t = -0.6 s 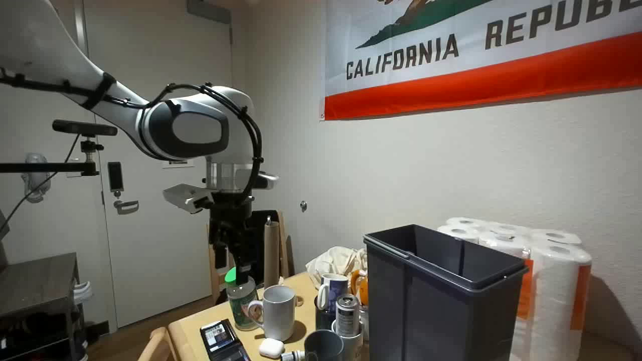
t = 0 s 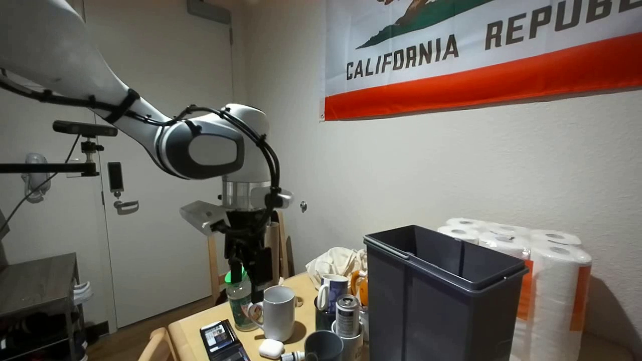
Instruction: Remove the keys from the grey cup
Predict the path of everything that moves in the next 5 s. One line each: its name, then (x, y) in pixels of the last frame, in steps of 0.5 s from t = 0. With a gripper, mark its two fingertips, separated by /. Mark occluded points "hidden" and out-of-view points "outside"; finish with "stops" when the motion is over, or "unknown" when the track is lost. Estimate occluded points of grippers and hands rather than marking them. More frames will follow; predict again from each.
bunch of keys: hidden hidden hidden hidden hidden hidden hidden (290, 337) (283, 327) (273, 333) (260, 356)
gripper: (258, 299)/(237, 281) (293, 349)/(268, 324) outside/(281, 349) outside outside outside (289, 359)/(288, 358) (279, 316)/(278, 315) (276, 302)/(275, 301) (261, 306)/(261, 305) (252, 347)/(251, 346)

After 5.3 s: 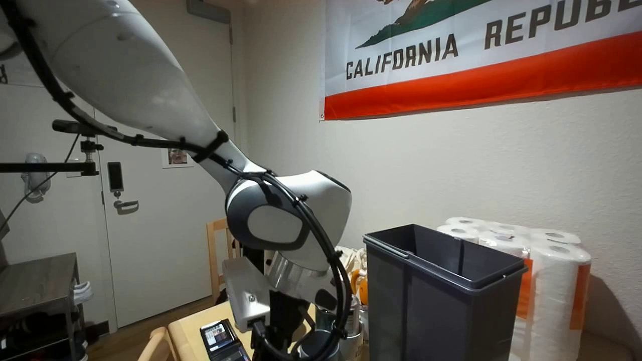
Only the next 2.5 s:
gripper: outside outside outside outside outside/(279, 350) (288, 317)/(268, 293)

